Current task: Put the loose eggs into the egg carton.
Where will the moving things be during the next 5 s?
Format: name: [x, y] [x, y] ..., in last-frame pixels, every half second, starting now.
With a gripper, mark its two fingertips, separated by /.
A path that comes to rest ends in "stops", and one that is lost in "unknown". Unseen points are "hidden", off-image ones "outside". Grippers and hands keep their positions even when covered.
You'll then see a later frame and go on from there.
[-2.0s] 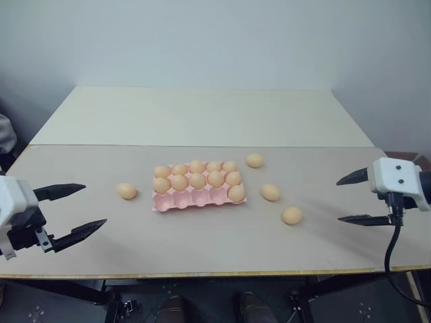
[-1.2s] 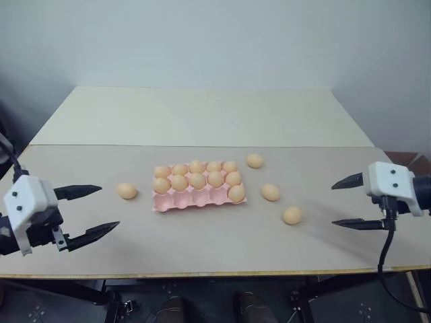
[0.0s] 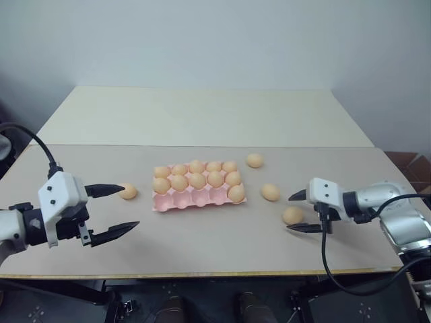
light brown egg: [292, 215] [292, 215] [255, 186] [224, 190] [218, 195] stops
light brown egg: [270, 192] [270, 192] [270, 192] [271, 192] [271, 192] [271, 192] [270, 192] [271, 192] [265, 192] [238, 191] [211, 189]
left gripper: [125, 188]/[140, 221] [125, 188]/[139, 222] [116, 194]/[132, 226] [112, 197]/[129, 228] [114, 195]/[130, 227] [123, 188]/[137, 223] [133, 185]/[144, 221] [137, 187]/[148, 223] [137, 188]/[149, 224] [129, 191]/[142, 226] [121, 195]/[136, 228]
right gripper: [288, 200]/[286, 227] [285, 206]/[284, 221] [248, 177]/[246, 194] [219, 173]/[215, 196] [233, 173]/[230, 202] [282, 181]/[278, 211] [302, 186]/[295, 215] [284, 183]/[276, 207] [267, 182]/[258, 203] [239, 181]/[232, 201] [211, 180]/[205, 199]

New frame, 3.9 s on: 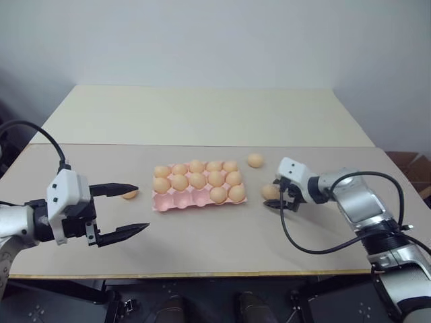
light brown egg: [271, 192] [244, 191] [216, 189] [200, 191] [202, 196] [201, 196] [199, 196] [198, 196] [196, 196] stops
light brown egg: [255, 160] [255, 160] [255, 160] [255, 160] hidden [255, 160] [253, 160] [251, 159] [250, 159] [251, 158] [241, 154]
light brown egg: [127, 190] [127, 190] [127, 190] [127, 190] [127, 190] [127, 190] [125, 191] [123, 192] [121, 193] stops
left gripper: [139, 188]/[150, 223] [131, 191]/[144, 225] [123, 194]/[137, 228] [118, 195]/[134, 228] [119, 190]/[135, 223] [129, 184]/[143, 218] [136, 182]/[148, 216] [137, 183]/[148, 217] [136, 185]/[147, 219] stops
right gripper: [273, 182]/[263, 203] [245, 181]/[237, 201] [217, 180]/[210, 199] [202, 178]/[197, 200] [220, 167]/[213, 195] [275, 181]/[266, 209] [285, 166]/[272, 192] [270, 154]/[256, 175] [258, 150]/[245, 166] [251, 148]/[238, 164] [249, 150]/[240, 161]

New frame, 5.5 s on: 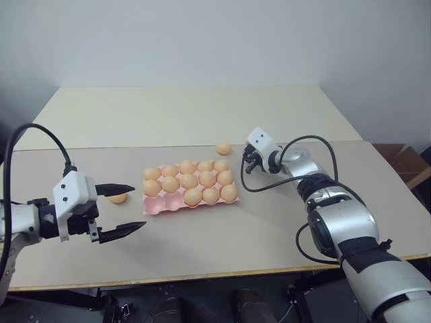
light brown egg: [224, 148] [213, 157] [218, 151] [224, 154] [227, 153] [233, 152] [237, 152] [238, 153] [238, 154] [238, 155] [230, 151]
left gripper: [135, 188]/[147, 222] [135, 188]/[146, 222] [135, 190]/[146, 223] [132, 189]/[144, 222] [131, 189]/[144, 222] [132, 191]/[145, 224] [133, 192]/[145, 224] [133, 191]/[145, 224] [132, 191]/[145, 224] [131, 192]/[144, 224] [127, 191]/[141, 224]
right gripper: [246, 152]/[243, 157] [244, 151]/[242, 156] [242, 145]/[231, 161] [231, 135]/[217, 150] [226, 137]/[213, 149] [229, 141]/[218, 150] [235, 143]/[225, 152] [239, 145]/[228, 154] [239, 147]/[229, 155] [240, 148]/[231, 156] [233, 145]/[224, 153]

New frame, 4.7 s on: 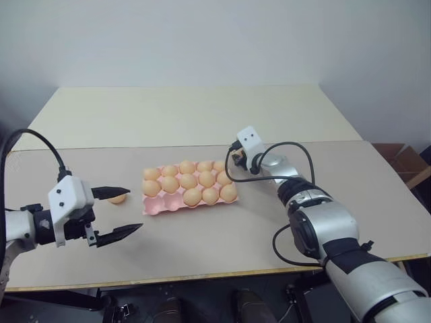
light brown egg: [210, 196] [211, 196] [212, 197] [211, 197] hidden hidden [218, 196] stops
light brown egg: [193, 197] [193, 197] [194, 197] [194, 198] [195, 197] [197, 197] [200, 196] stops
light brown egg: [238, 155] [225, 148] [205, 151] [169, 187] [173, 196] [178, 199] [181, 198] stops
light brown egg: [116, 195] [118, 195] [118, 194] [118, 194] [119, 194] [122, 193] [127, 190] [127, 190] [127, 190] [127, 189] [133, 191]
left gripper: [131, 191]/[143, 223] [125, 191]/[139, 224] [117, 193]/[131, 225] [101, 197]/[118, 227] [100, 196]/[118, 225] [99, 194]/[118, 223] [98, 193]/[117, 221] [100, 172]/[125, 186] [129, 180]/[147, 194] [133, 180]/[146, 189] [141, 181]/[152, 193]
right gripper: [240, 149]/[231, 156] [229, 142]/[220, 152] [211, 145]/[203, 157] [174, 179]/[170, 196] [175, 179]/[169, 204] [201, 175]/[195, 208] [241, 173]/[238, 209] [243, 168]/[236, 203] [248, 167]/[239, 199] [250, 165]/[240, 197] [251, 164]/[239, 195]

